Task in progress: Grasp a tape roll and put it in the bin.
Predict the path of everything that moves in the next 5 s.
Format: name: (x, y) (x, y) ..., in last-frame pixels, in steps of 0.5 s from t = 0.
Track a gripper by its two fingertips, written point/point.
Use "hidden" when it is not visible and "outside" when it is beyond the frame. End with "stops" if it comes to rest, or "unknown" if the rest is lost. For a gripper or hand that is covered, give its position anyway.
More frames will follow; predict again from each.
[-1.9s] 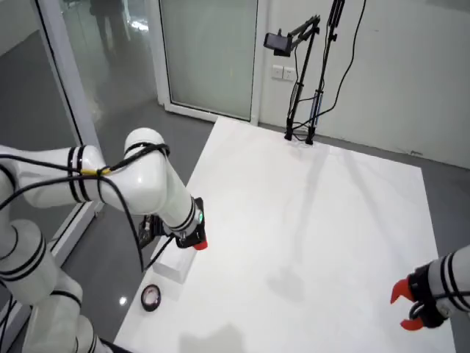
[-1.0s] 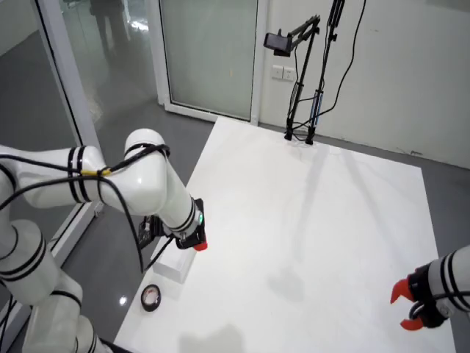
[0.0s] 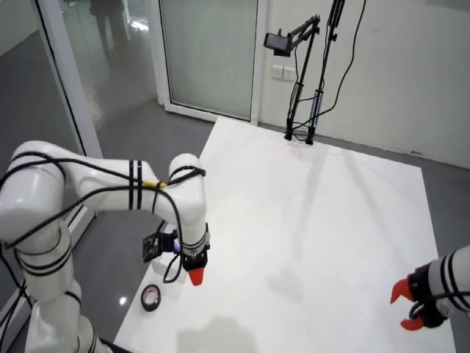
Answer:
gripper: (194, 251)/(194, 279) (185, 261)/(186, 287) (174, 269)/(174, 294) (163, 275)/(164, 300) (154, 277)/(155, 302) (151, 274)/(151, 300) (155, 281)/(155, 307) (156, 281)/(156, 306) (157, 285)/(157, 301) (159, 289)/(159, 299) (160, 296)/(160, 297)

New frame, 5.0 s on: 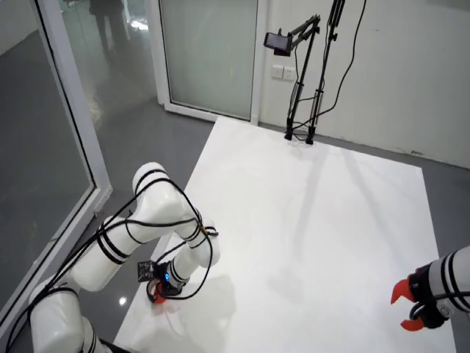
black tape roll: (156, 290) (158, 290) (161, 286) (167, 281) (170, 260) (170, 239) (174, 238) (177, 242) (178, 248) (179, 254) (179, 259)
gripper: (160, 296)/(160, 297) (162, 296)/(162, 296) (166, 291)/(166, 292) (172, 287)/(172, 288) (172, 263)/(172, 263) (173, 242)/(173, 242) (178, 241)/(178, 242) (179, 237)/(182, 251) (180, 246)/(180, 246) (180, 229)/(180, 230) (189, 215)/(189, 216)

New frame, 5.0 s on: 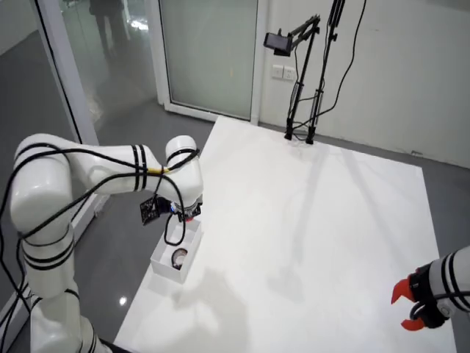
gripper: (189, 215)/(189, 216) (196, 223)/(196, 223) (201, 252)/(201, 253) (202, 267)/(202, 267) (201, 268)/(201, 268) (201, 265)/(201, 265) (199, 248)/(199, 248) (198, 243)/(198, 243) (200, 250)/(200, 250) (199, 245)/(199, 245) (198, 242)/(198, 242)

